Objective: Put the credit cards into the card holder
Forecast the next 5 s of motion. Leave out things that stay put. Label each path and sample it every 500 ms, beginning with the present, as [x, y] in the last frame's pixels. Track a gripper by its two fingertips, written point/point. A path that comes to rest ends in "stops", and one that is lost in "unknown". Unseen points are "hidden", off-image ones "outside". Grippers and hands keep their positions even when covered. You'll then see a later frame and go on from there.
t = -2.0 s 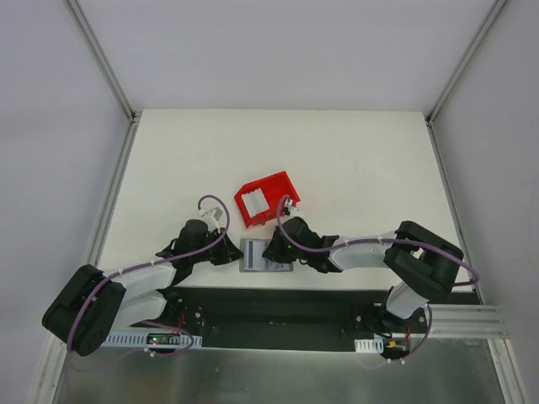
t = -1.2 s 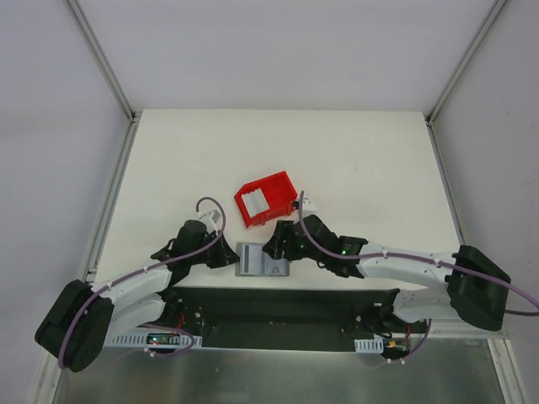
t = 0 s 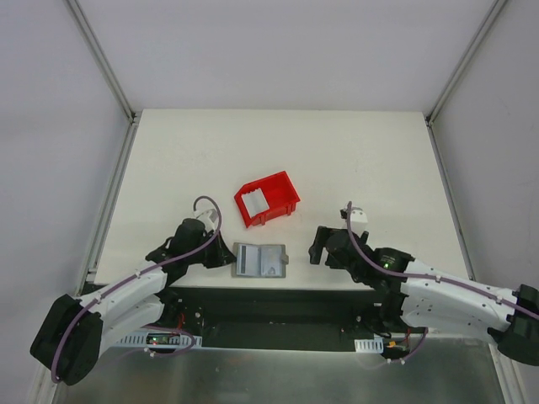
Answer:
robot's left gripper: [236, 258]/[236, 258] [232, 255]/[233, 255] [230, 250]/[230, 250] [230, 251]/[230, 251] [230, 251]/[230, 251] [231, 249]/[231, 249] [249, 246]/[249, 246] [262, 247]/[264, 247] [269, 252]/[275, 254] [259, 244]/[271, 248] [239, 244]/[246, 246]
robot's right gripper: [311, 250]/[338, 252] [301, 253]/[325, 253] [299, 250]/[320, 251] [271, 240]/[290, 239] [273, 246]/[285, 245] [284, 247]/[284, 247] [283, 251]/[283, 251] [284, 248]/[284, 248] stops

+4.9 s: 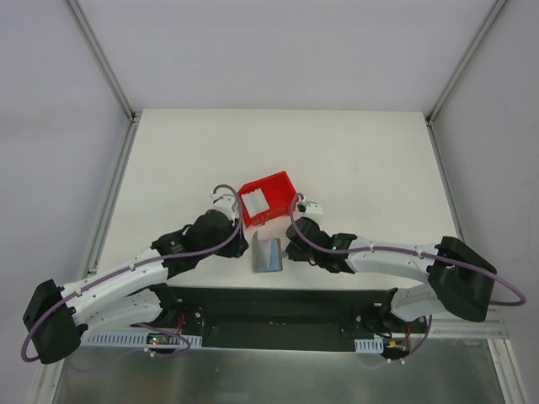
robot's left gripper: [239, 242]/[248, 244] [253, 250]/[259, 251] [266, 251]/[270, 252] stops
robot's right gripper: [288, 249]/[288, 249] [288, 249]/[288, 249] [285, 250]/[285, 250] [276, 251]/[277, 251] [273, 250]/[279, 250] [280, 244]/[283, 244] [290, 248]/[291, 248] [284, 251]/[285, 251] [279, 250]/[280, 250] stops

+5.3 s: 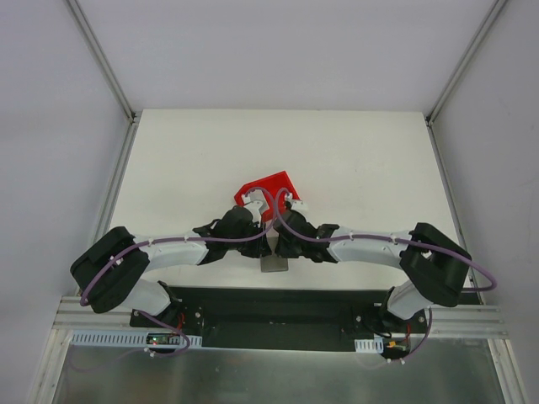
robot's left gripper: [269, 251]/[272, 252] [268, 251]/[271, 252] [266, 251]/[269, 252] [257, 252]/[261, 253] [256, 252]/[261, 253] [256, 252]/[262, 253] [250, 253]/[259, 254] [242, 251]/[255, 252] [228, 252]/[247, 253] [222, 251]/[248, 252] [218, 253]/[244, 254]
robot's right gripper: [277, 251]/[278, 251] [277, 252]/[277, 252] [276, 252]/[277, 252] [265, 250]/[267, 250] [265, 250]/[266, 250] [264, 250]/[267, 250] [264, 250]/[267, 250] [264, 250]/[267, 250] [263, 250]/[267, 251] [260, 252]/[267, 252] [265, 258]/[275, 257]

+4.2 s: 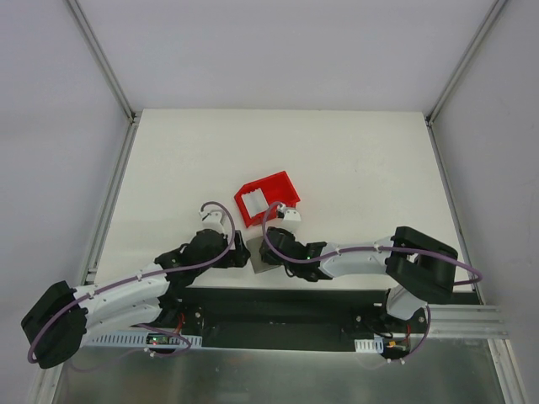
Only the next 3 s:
grey card holder: [264, 254] [271, 258] [278, 262] [284, 262] stops
robot's left gripper: [226, 251]/[249, 253] [219, 252]/[245, 253] [217, 252]/[243, 253] [201, 232]/[228, 227] [178, 219]/[203, 207] [174, 219]/[199, 206] [174, 218]/[199, 205]
robot's right gripper: [262, 250]/[267, 251] [260, 255]/[268, 255] [270, 260]/[283, 258] [283, 236]/[311, 234] [339, 217]/[365, 226] [339, 217]/[366, 223] [347, 211]/[375, 217]

